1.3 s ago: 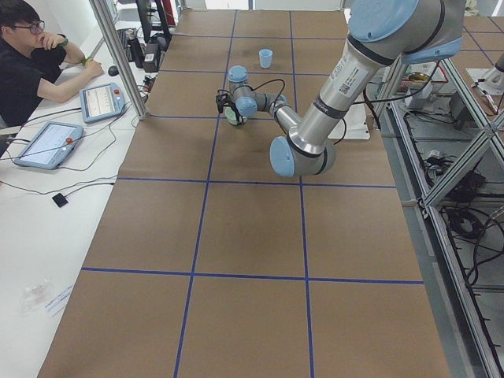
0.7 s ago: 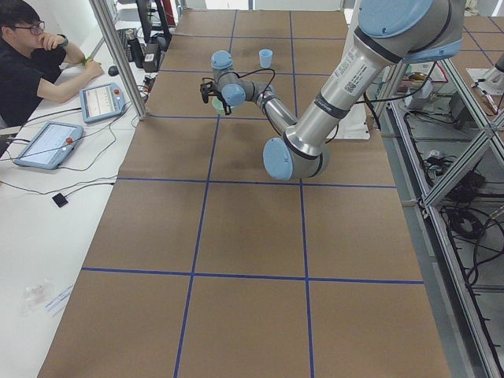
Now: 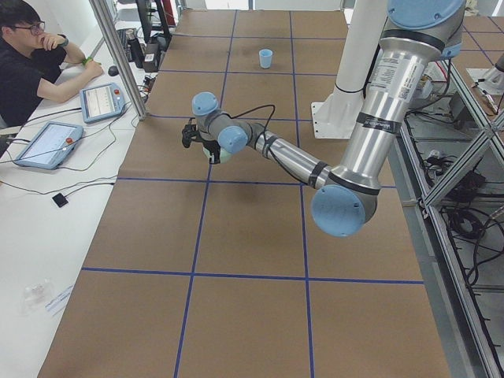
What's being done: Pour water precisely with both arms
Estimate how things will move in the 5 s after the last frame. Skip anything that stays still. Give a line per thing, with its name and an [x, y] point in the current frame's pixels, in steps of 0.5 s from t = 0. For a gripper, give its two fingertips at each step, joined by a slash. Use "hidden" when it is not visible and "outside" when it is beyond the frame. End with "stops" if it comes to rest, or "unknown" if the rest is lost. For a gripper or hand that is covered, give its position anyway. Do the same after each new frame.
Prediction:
pale green bowl: [217, 151] [229, 184] [237, 208] [237, 211] stops
robot's left gripper: [218, 163]/[218, 163] [231, 204]/[231, 203] [235, 223]/[235, 222] [236, 229]/[236, 228] [229, 235]/[232, 215] [213, 220]/[217, 199] [192, 221]/[202, 198] [190, 242]/[198, 216] [207, 266]/[212, 238] [214, 273]/[219, 245] [216, 277]/[220, 249]
robot's right gripper: outside outside outside outside outside outside [245, 1]/outside [247, 2]/outside [248, 3]/outside [247, 4]/outside [248, 6]/[249, 2]

